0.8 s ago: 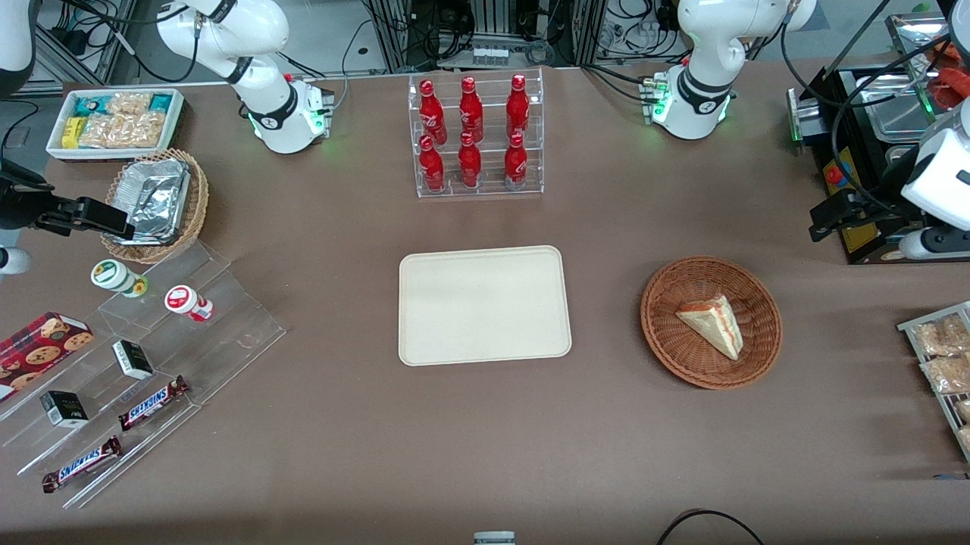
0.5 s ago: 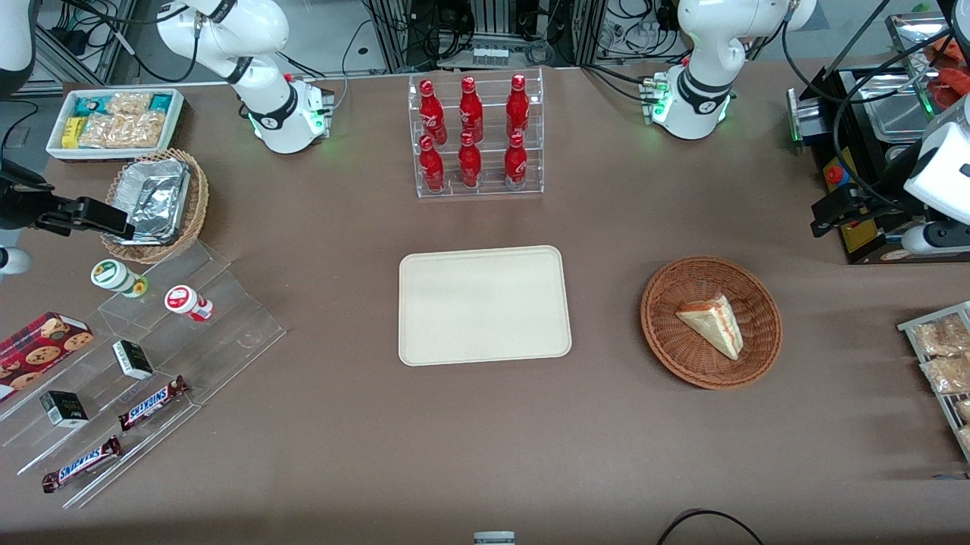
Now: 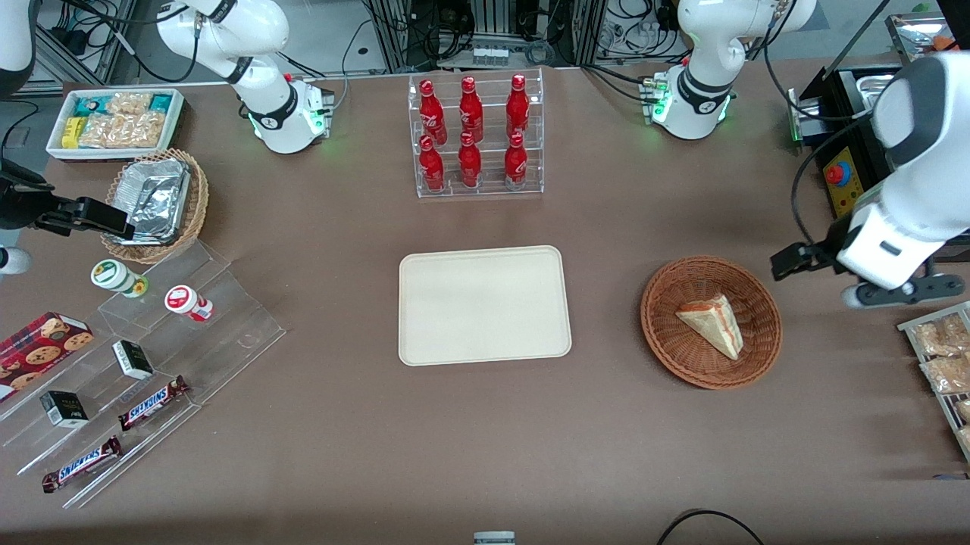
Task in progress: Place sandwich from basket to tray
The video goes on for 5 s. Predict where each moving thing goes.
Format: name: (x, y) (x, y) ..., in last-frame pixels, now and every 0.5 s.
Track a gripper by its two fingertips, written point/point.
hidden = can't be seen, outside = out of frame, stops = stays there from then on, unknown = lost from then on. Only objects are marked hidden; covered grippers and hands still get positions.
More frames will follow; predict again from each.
triangular sandwich: (714, 324) (714, 324) (714, 324) (714, 324) (714, 324) (714, 324) (713, 324) (686, 314) (643, 305) (570, 301) (507, 301)
gripper: (777, 275)/(832, 268) (741, 297)/(784, 278) (724, 307)/(754, 282) (717, 319)/(744, 292) (706, 323)/(731, 296) (703, 321)/(726, 297) (710, 316)/(719, 307) (716, 297)/(721, 293) (640, 283)/(647, 280) (565, 270)/(573, 268) (497, 266)/(504, 266)

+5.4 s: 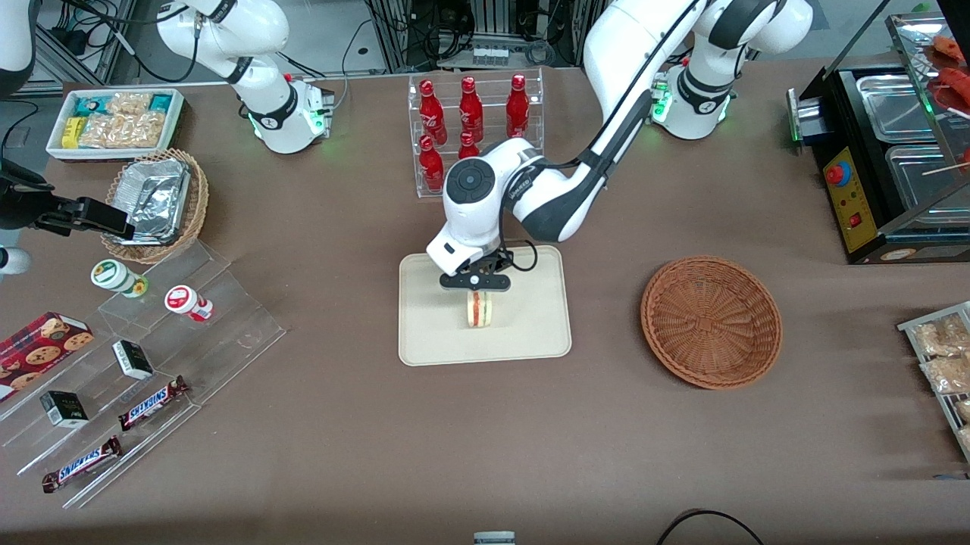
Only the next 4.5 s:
gripper: (478, 274)/(485, 274) (479, 285)/(485, 285) (482, 285)/(491, 285) (465, 288)/(505, 285) (499, 293)/(548, 282) (561, 302)/(611, 282) (648, 304)/(701, 282) (740, 281)/(799, 266) (790, 249)/(849, 242) (795, 212)/(857, 210)

